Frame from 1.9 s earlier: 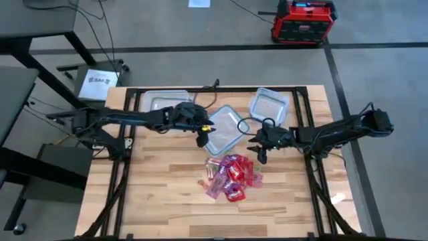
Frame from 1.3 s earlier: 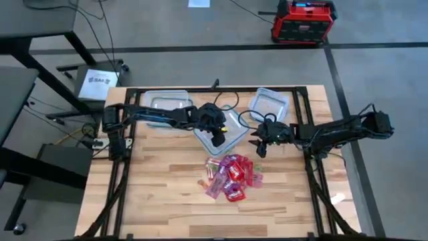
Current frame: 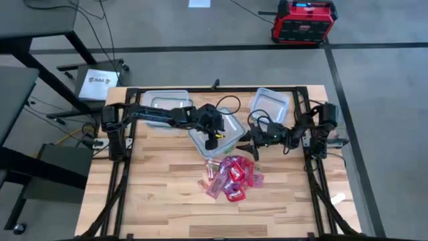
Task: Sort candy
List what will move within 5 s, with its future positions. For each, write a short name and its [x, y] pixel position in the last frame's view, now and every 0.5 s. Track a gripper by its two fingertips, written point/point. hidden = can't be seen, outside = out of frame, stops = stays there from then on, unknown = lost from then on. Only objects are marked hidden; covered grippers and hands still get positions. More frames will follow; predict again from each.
clear rectangular container: [217, 133] [218, 133] [214, 133] [212, 133] [217, 131] [221, 126] [224, 121] [222, 121] [219, 119] stops
clear lid with blue seal: [217, 132] [218, 131] [214, 131] [212, 131] [217, 130] [221, 124] [224, 119] [222, 119] [219, 117] stops
left gripper: [224, 137]/[223, 132] [226, 136]/[225, 131] [224, 133]/[223, 128] [218, 135]/[216, 131] [214, 139]/[212, 135] [218, 131]/[216, 126] [221, 125]/[220, 119] [222, 127]/[221, 122] [223, 129]/[222, 123] [227, 128]/[226, 123] [228, 129]/[227, 124]
right gripper: [236, 147]/[238, 140] [236, 152]/[235, 147] [233, 150]/[232, 145] [229, 140]/[229, 135] [231, 135]/[231, 130] [239, 140]/[240, 135] [246, 144]/[247, 138] [241, 142]/[242, 134] [234, 140]/[235, 132] stops

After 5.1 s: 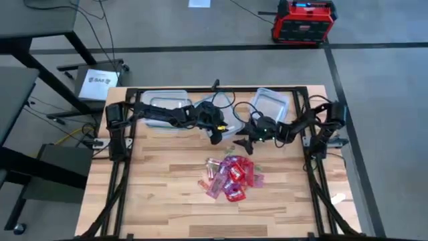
clear rectangular container: [218, 117] [218, 117] [215, 119] [212, 120] [211, 120] [217, 120] [224, 120] [223, 120] [226, 119] stops
clear lid with blue seal: [218, 116] [218, 116] [215, 117] [212, 119] [211, 119] [217, 118] [224, 118] [223, 118] [226, 117] stops
left gripper: [229, 130]/[227, 125] [227, 130]/[227, 125] [224, 131]/[223, 126] [221, 132]/[219, 127] [217, 134]/[215, 129] [215, 125]/[213, 121] [222, 123]/[220, 118] [222, 132]/[220, 127] [224, 126]/[222, 122] [227, 123]/[226, 119] [231, 128]/[229, 123]
right gripper: [233, 141]/[235, 134] [230, 141]/[233, 133] [228, 135]/[230, 127] [226, 129]/[227, 120] [225, 127]/[225, 118] [227, 136]/[227, 128] [236, 125]/[236, 116] [235, 123]/[236, 116] [239, 139]/[240, 131] [242, 146]/[244, 138] [242, 140]/[245, 133]

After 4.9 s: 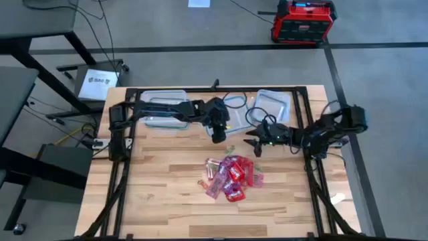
clear rectangular container: [227, 118] [222, 122] [217, 127] [213, 127] [210, 125] [212, 125] [220, 123] [227, 122] [228, 122] [226, 121] [225, 120]
clear lid with blue seal: [227, 116] [222, 121] [217, 125] [213, 125] [210, 123] [212, 123] [220, 121] [227, 121] [228, 120] [226, 119] [225, 118]
left gripper: [231, 128]/[229, 123] [232, 130]/[230, 125] [232, 132]/[231, 127] [228, 128]/[227, 124] [223, 123]/[221, 118] [214, 131]/[212, 127] [214, 121]/[212, 116] [220, 119]/[218, 113] [228, 124]/[226, 118] [233, 128]/[231, 122] [234, 131]/[232, 125]
right gripper: [243, 140]/[245, 133] [239, 141]/[242, 134] [236, 142]/[238, 135] [233, 139]/[234, 133] [230, 136]/[230, 130] [226, 126]/[227, 121] [226, 139]/[226, 133] [243, 153]/[243, 147] [244, 148]/[245, 141] [237, 145]/[241, 137] [234, 148]/[235, 139]

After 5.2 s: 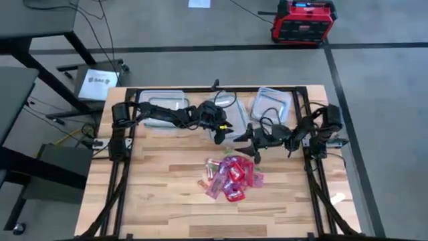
clear rectangular container: [225, 120] [222, 122] [223, 125] [223, 128] [228, 141] [241, 169] [241, 171] [242, 173] [242, 174] [242, 174] [239, 166]
clear lid with blue seal: [225, 118] [222, 120] [224, 117] [227, 114] [231, 111] [238, 108] [231, 112] [227, 121] [224, 128] stops
purple candy packet: [216, 186] [216, 186] [216, 186] [216, 186] [215, 192] [213, 206] stops
red candy packet: [235, 194] [235, 194] [235, 194] [235, 194] [235, 202] [236, 223] stops
left gripper: [234, 131]/[232, 125] [228, 132]/[227, 126] [224, 127]/[223, 121] [221, 122]/[219, 117] [218, 120]/[216, 114] [217, 120]/[215, 114] [212, 119]/[210, 113] [206, 117]/[205, 113] [202, 116]/[200, 112] stops
right gripper: [234, 149]/[233, 141] [235, 150]/[235, 141] [234, 140]/[234, 134] [233, 130]/[233, 126] [235, 119]/[235, 116] [241, 105]/[241, 102] [240, 105]/[240, 102] [245, 109]/[246, 105] [249, 120]/[250, 114] [246, 150]/[247, 144] [242, 144]/[243, 140]

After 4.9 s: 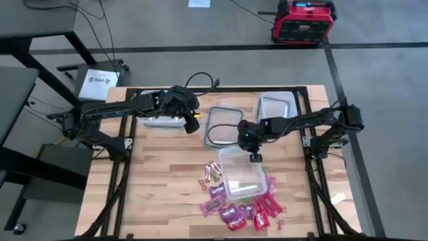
clear rectangular container: [243, 173] [225, 137] [222, 128] [221, 125] stops
green wrapped candy: [265, 169] [265, 169] [265, 169] [265, 169] [265, 169] hidden hidden hidden [219, 120] stops
left gripper: [202, 116]/[200, 112] [202, 116]/[200, 112] [201, 117]/[199, 113] [200, 120]/[198, 117] [199, 125]/[198, 121] [200, 127]/[198, 123] [199, 127]/[198, 124] [200, 132]/[199, 127] [202, 151]/[202, 145] [202, 191]/[208, 182] [203, 200]/[207, 195]
right gripper: [245, 150]/[245, 147] [233, 119]/[234, 116] [237, 111]/[236, 106] [251, 137]/[250, 129] [262, 168]/[262, 160] [262, 172]/[263, 168] [236, 133]/[237, 130] [233, 129]/[233, 122] [245, 153]/[244, 141] [240, 167]/[240, 156] [240, 176]/[240, 165]

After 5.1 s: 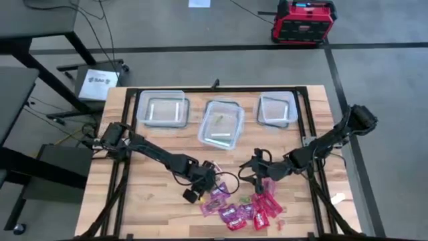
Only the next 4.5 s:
orange wrapped candy: hidden [209, 177] [217, 115] [215, 118] [215, 118] [215, 118] hidden hidden [215, 118] [215, 118]
green wrapped candy: [215, 175] [215, 175] [215, 175] [215, 175] hidden hidden hidden hidden [217, 125] [217, 125]
left gripper: [203, 202]/[207, 197] [208, 178]/[211, 176] [218, 114]/[217, 111] [215, 171]/[218, 166] [213, 188]/[218, 183] [215, 180]/[217, 178] [222, 148]/[224, 146] [226, 138]/[226, 132] [220, 154]/[221, 149] [217, 164]/[219, 160]
right gripper: [239, 178]/[239, 167] [238, 175]/[238, 163] [238, 175]/[238, 163] [238, 175]/[238, 163] [238, 175]/[238, 163] [238, 175]/[238, 163] [238, 175]/[238, 163] [239, 177]/[239, 165] [243, 193]/[241, 183] [245, 203]/[242, 195]

